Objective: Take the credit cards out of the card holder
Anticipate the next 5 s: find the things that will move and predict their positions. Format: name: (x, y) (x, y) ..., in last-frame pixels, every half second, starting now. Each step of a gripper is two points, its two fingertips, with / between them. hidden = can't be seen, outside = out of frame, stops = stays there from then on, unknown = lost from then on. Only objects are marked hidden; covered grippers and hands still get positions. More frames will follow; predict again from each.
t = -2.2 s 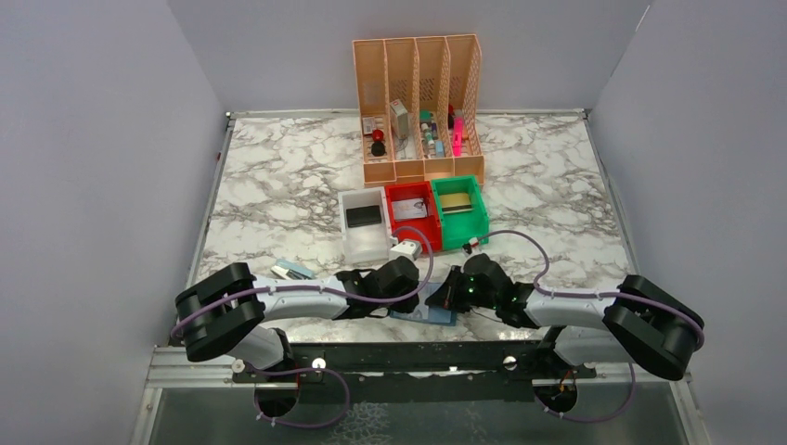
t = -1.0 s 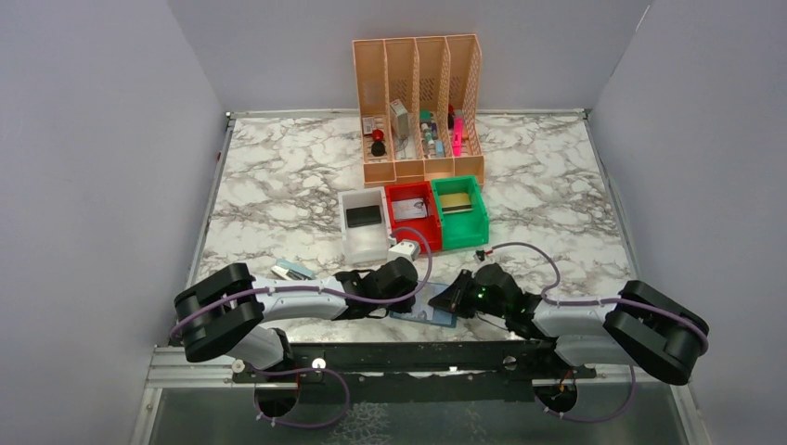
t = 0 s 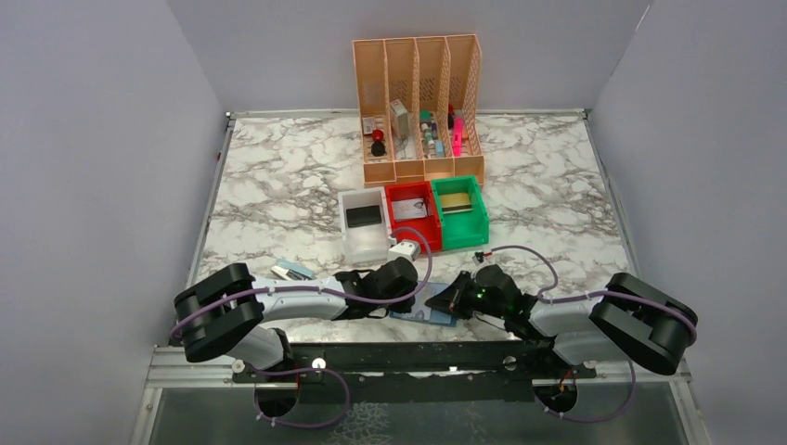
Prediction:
silver credit card: (421, 302) (432, 297) (440, 291) (436, 270) (422, 236) (412, 219) hidden hidden hidden hidden hidden
robot's left gripper: (411, 299)/(414, 300) (406, 301)/(409, 302) (400, 292)/(413, 297) (338, 245)/(376, 249) (319, 249)/(358, 253) stops
robot's right gripper: (428, 303)/(428, 303) (438, 296)/(438, 296) (449, 292)/(449, 292) (445, 273)/(445, 273) (427, 238)/(427, 238) (418, 218)/(418, 218) (411, 207)/(411, 207) (411, 201)/(411, 201) (409, 202)/(409, 201) stops

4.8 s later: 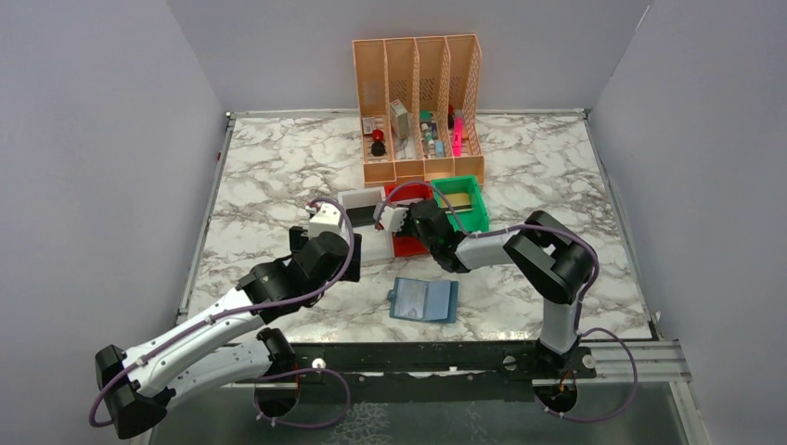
robot's right gripper: (408, 209)/(410, 204) (406, 210)/(409, 203) (401, 196)/(403, 194) (407, 236)/(408, 235) (405, 225)/(406, 225) (407, 221)/(409, 221) (410, 219)/(420, 216) (419, 282)/(432, 278) (411, 299)/(426, 295) (405, 299)/(421, 294) (409, 293)/(412, 293)

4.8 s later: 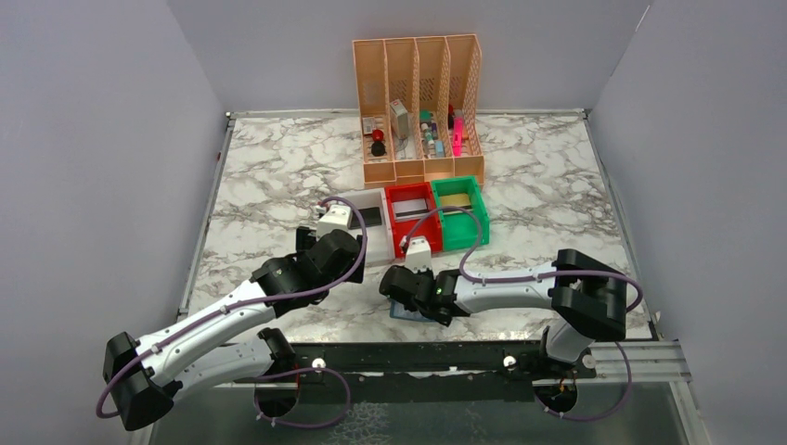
robot's left gripper: (319, 254)/(357, 261) (322, 256)/(360, 263) (360, 262)/(392, 270) (391, 277)/(415, 284) (412, 288)/(428, 292) (410, 291)/(425, 292) (406, 288)/(422, 287) (411, 290)/(420, 289) (419, 294)/(422, 294) (428, 291)/(435, 291) (444, 299)/(455, 301)
robot's right gripper: (408, 294)/(413, 293) (412, 293)/(412, 293) (412, 295)/(412, 295) (417, 292)/(417, 292) (420, 294)/(420, 294) (421, 293)/(421, 293) (423, 294)/(423, 294) (423, 294)/(423, 294) (424, 295)/(427, 295) (438, 286)/(448, 287) (458, 277)/(467, 280)

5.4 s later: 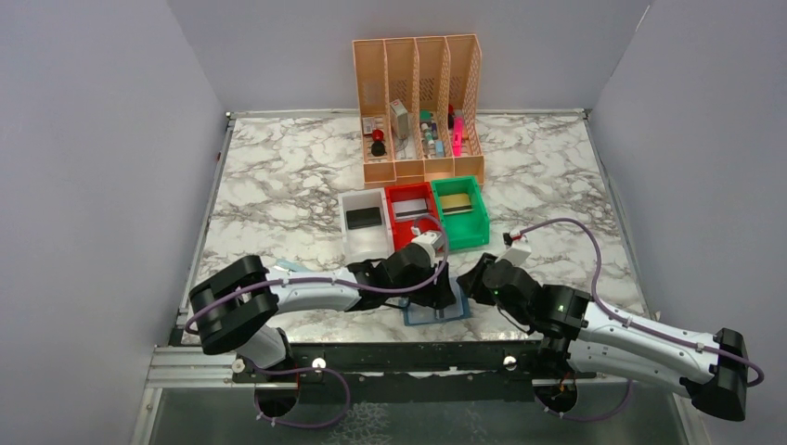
robot's left gripper: (438, 294)/(455, 299) (428, 287)/(445, 292) (425, 295)/(444, 300) (431, 299)/(446, 302) (435, 303)/(441, 303) stops
robot's right gripper: (459, 278)/(467, 280) (447, 289)/(453, 290) (458, 298)/(466, 300) (458, 297)/(464, 299) (459, 298)/(464, 299) (458, 298)/(463, 300) (457, 299)/(462, 300) (457, 299)/(462, 300) (457, 299)/(462, 301) (450, 293)/(456, 294) (449, 300)/(455, 301)

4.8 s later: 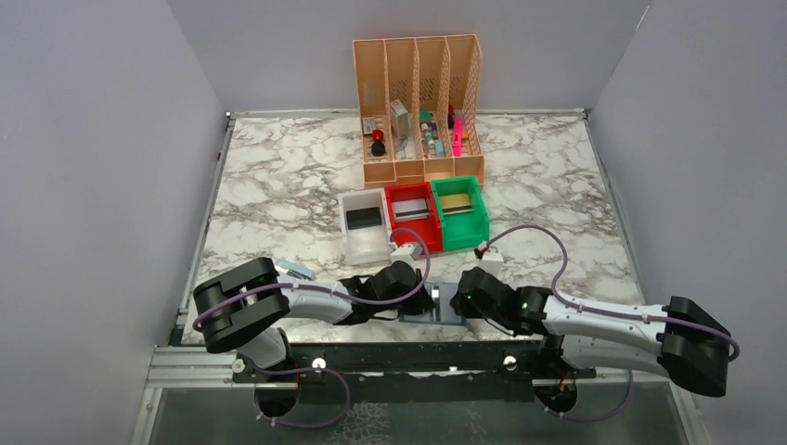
silver credit card with black stripe: (444, 304) (442, 303) (441, 302) (441, 302) (441, 302) (440, 302) (440, 302) (434, 302) (429, 302) stops
robot's left gripper: (433, 303)/(434, 303) (434, 302)/(438, 303) (434, 302)/(438, 303) (435, 302)/(438, 302) (433, 302)/(437, 302) (431, 303)/(434, 303) (432, 303)/(432, 303) (426, 302)/(426, 302) (418, 300)/(418, 300) stops
robot's right gripper: (452, 301)/(458, 302) (449, 301)/(454, 301) (448, 301)/(453, 301) (448, 300)/(452, 301) (448, 301)/(452, 301) (447, 300)/(451, 301) (447, 300)/(451, 301) (447, 300)/(451, 301) (441, 296)/(448, 296) (432, 302)/(441, 302) (429, 302)/(435, 302)

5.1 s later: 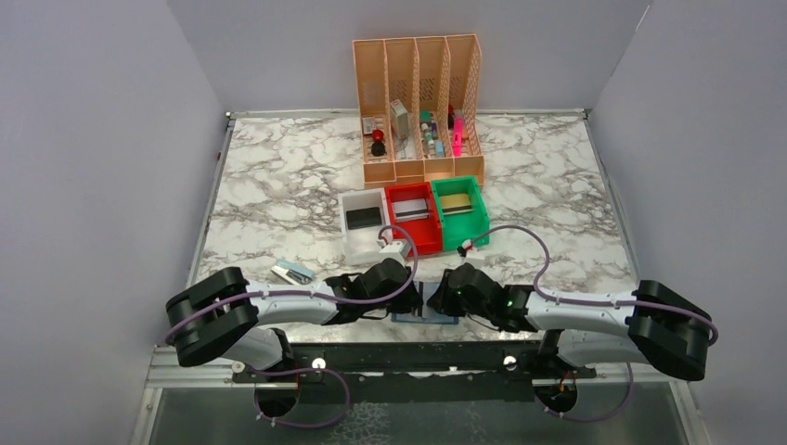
silver credit card with black stripe: (427, 300) (425, 295) (403, 261) (390, 258) (407, 268) (408, 268) (409, 268) (413, 267) (421, 235) hidden hidden
robot's left gripper: (419, 301)/(423, 301) (421, 295)/(421, 295) (400, 262)/(400, 262) (386, 266)/(386, 266) (400, 266)/(400, 266) (401, 269)/(401, 269) (401, 270)/(401, 270) (392, 267)/(405, 268) (337, 235)/(371, 233) (307, 235)/(345, 234) (301, 234)/(340, 233)
robot's right gripper: (429, 302)/(435, 302) (434, 299)/(441, 300) (433, 281)/(452, 282) (422, 268)/(438, 268) (411, 278)/(417, 278) (410, 274)/(412, 274) (412, 271)/(412, 270) (416, 268)/(416, 268) (424, 239)/(424, 239) (422, 212)/(422, 212) (413, 209)/(413, 209)

